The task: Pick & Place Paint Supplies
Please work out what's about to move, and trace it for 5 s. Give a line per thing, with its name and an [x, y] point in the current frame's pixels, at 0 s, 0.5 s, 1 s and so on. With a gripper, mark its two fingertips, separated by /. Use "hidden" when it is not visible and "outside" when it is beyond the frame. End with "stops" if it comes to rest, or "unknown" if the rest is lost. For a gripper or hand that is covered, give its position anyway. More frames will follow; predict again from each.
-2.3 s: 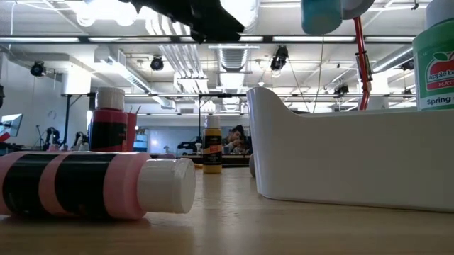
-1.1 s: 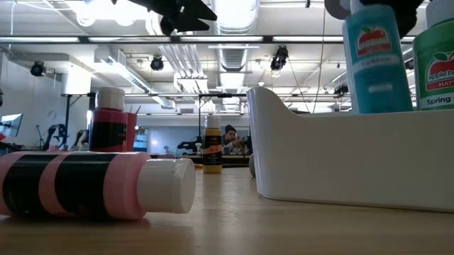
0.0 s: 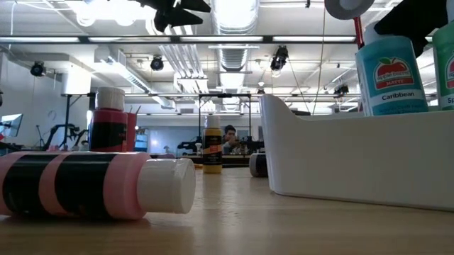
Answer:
robot's left gripper: [202, 22]/[209, 11] [202, 22]/[209, 11] [202, 22]/[209, 11] [198, 22]/[206, 11] [161, 21]/[161, 7] [115, 33]/[118, 21] [91, 68]/[102, 68] [27, 111]/[44, 117] [39, 119]/[47, 122] [19, 151]/[35, 154] [8, 162]/[24, 166]
robot's right gripper: [375, 32]/[364, 46] [374, 37]/[364, 49] [380, 32]/[365, 48] outside/[356, 3] outside outside [329, 15]/[330, 22] [326, 36]/[327, 40] [323, 40]/[325, 43] stops

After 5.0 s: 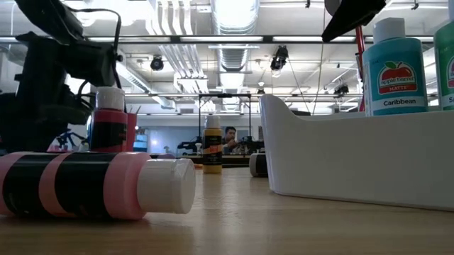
small black paintbrush: hidden hidden hidden hidden hidden hidden [151, 70] [142, 73] [134, 78] [130, 90] [126, 108]
robot's left gripper: [7, 162]/[23, 166] [4, 169]/[19, 173] [12, 171]/[27, 174] [16, 173]/[23, 174] [53, 156]/[53, 156] [142, 76]/[142, 76] [162, 46]/[162, 46] [145, 51]/[145, 51] [138, 57]/[138, 57] [132, 74]/[132, 74] [128, 92]/[128, 92]

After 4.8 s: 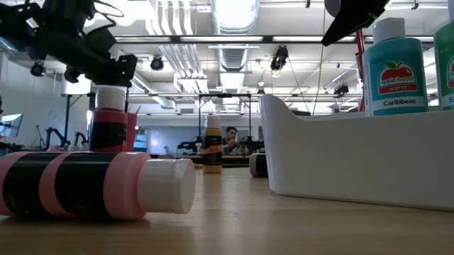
small black paintbrush: [128, 100] [125, 117] [123, 130] stops
robot's left gripper: [130, 84]/[130, 84] [126, 97]/[126, 97] [127, 95]/[131, 95] [130, 84]/[137, 83] [140, 47]/[146, 43] [138, 64]/[141, 60] [163, 85]/[163, 82] [168, 97]/[167, 96] [123, 93]/[123, 91] [80, 106]/[88, 106] [70, 143]/[81, 142]
robot's right gripper: [322, 44]/[323, 45] [321, 42]/[322, 44] [321, 42]/[322, 44] [320, 42]/[322, 44] [320, 42]/[322, 44] [321, 42]/[322, 44] [321, 42]/[322, 44] [321, 42]/[322, 44] [318, 39]/[319, 41] stops

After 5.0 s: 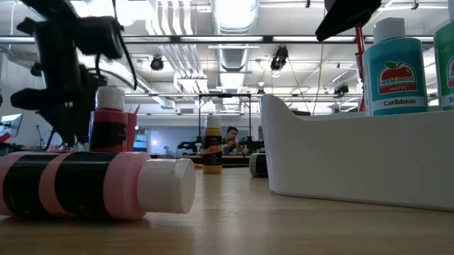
black paintbrush with orange bristles: hidden hidden hidden hidden hidden hidden hidden [137, 67] [133, 84] [128, 101] [125, 117]
robot's left gripper: [70, 143]/[81, 142] [81, 161]/[93, 160] [81, 173]/[99, 172] [81, 176]/[94, 176] [80, 177]/[80, 177] [123, 127]/[123, 127] [153, 51]/[153, 51] [142, 44]/[142, 44] [140, 65]/[140, 65] [135, 84]/[135, 84] [131, 99]/[131, 99]

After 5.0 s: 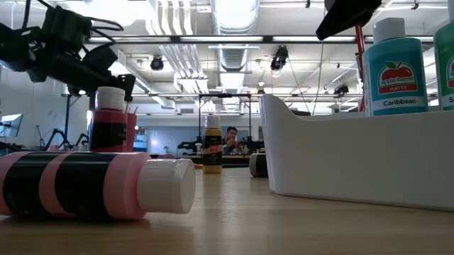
black paintbrush with orange bristles: [125, 117] [125, 119] [128, 131] stops
yellow paint bottle: [212, 145] [212, 145] [212, 145] [212, 145] [212, 145] [212, 145] [212, 145] [215, 146] [230, 153] [244, 161] [248, 163]
robot's left gripper: [131, 99]/[131, 99] [132, 100]/[135, 101] [133, 93]/[140, 94] [153, 45]/[159, 43] [179, 57]/[185, 55] [197, 89]/[201, 88] [200, 115]/[202, 116] [193, 137]/[195, 138] [199, 148]/[201, 149] [195, 167]/[197, 170] [197, 168]/[197, 168]
robot's right gripper: [317, 35]/[318, 39] [316, 32]/[317, 36] [313, 22]/[315, 27] [314, 23]/[315, 29] [314, 25]/[316, 30] stops

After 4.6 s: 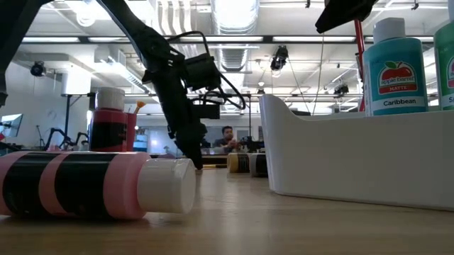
large paintbrush with yellow bristles: [216, 166] [218, 166] [222, 109] [239, 69] [259, 32] [271, 20] [283, 13] [291, 12] [312, 8] hidden hidden
robot's left gripper: [195, 166]/[197, 168] [197, 167]/[197, 167] [197, 110]/[197, 110] [183, 37]/[183, 37] [216, 28]/[216, 28] outside outside outside/[249, 2] [236, 8]/[237, 13] [246, 34]/[249, 28] outside
robot's right gripper: [316, 28]/[318, 32] [316, 27]/[318, 32] [317, 28]/[318, 32] [312, 9]/[314, 16] outside outside/[306, 6] [296, 9]/[296, 29] [293, 24]/[293, 25] [317, 20]/[317, 21] [316, 5]/[316, 5] outside

